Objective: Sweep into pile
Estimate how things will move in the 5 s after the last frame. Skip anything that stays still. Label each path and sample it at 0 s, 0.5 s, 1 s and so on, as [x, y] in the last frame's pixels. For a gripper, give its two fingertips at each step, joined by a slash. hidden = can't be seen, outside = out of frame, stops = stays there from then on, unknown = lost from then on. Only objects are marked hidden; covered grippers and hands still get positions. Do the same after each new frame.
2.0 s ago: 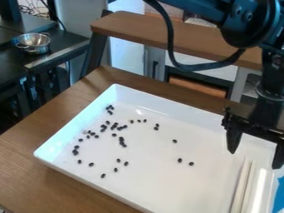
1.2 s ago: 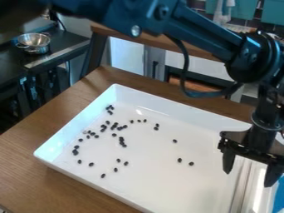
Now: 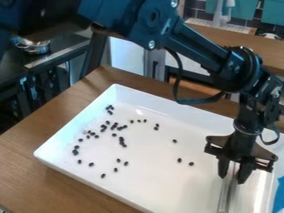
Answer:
silver metal bar: [228, 189] [214, 179] [201, 169] [177, 155] [144, 142] [119, 137] [93, 132] [102, 140] [111, 147] [120, 155] [112, 149]
black beans: [114, 138] [114, 138] [114, 138] [113, 138] [108, 136] [101, 136] [93, 136] [93, 136] [93, 136] [94, 136] [95, 133]
black robot gripper: [222, 178]/[240, 184] [208, 168]/[225, 173] [195, 159]/[211, 163] [171, 146]/[186, 149] [138, 135]/[153, 136] [113, 129]/[127, 130] [87, 123]/[101, 124] [96, 129]/[110, 131] [105, 136]/[119, 138] [114, 142]/[129, 145] [109, 135]/[123, 140]

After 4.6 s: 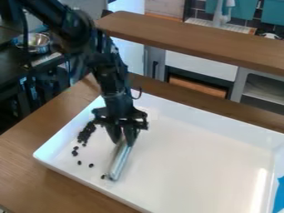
silver metal bar: [122, 157] [110, 147] [103, 135] [103, 120] [125, 133] [127, 156] [115, 154] [107, 147] [110, 133] [139, 144] [133, 162]
black robot gripper: [116, 143]/[130, 146] [108, 133]/[121, 139] [103, 122]/[115, 128] [102, 108]/[114, 113] [122, 121]/[137, 125] [123, 144]/[137, 148] [110, 144]/[125, 147] [102, 136]/[116, 139] [105, 122]/[119, 124] [133, 133]/[148, 135] [128, 149]/[143, 152]

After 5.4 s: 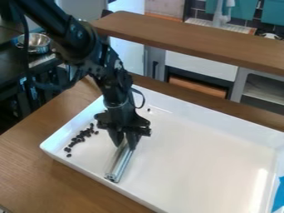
silver metal bar: [122, 159] [114, 152] [94, 141] [103, 139] [141, 129] [151, 126] [137, 125] [121, 127] [120, 137] [120, 147] [118, 153]
black robot gripper: [118, 147]/[132, 150] [113, 140]/[126, 145] [93, 128]/[106, 134] [100, 126]/[113, 130] [137, 120]/[150, 122] [146, 117]/[158, 119] [130, 117]/[143, 119] [114, 119]/[127, 120] [114, 129]/[128, 128] [115, 139]/[128, 137] [113, 145]/[126, 145]

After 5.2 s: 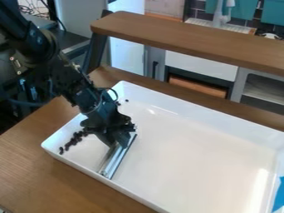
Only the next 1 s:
silver metal bar: [117, 155] [107, 147] [83, 137]
black robot gripper: [111, 147]/[125, 148] [102, 138]/[115, 140] [82, 124]/[94, 130]

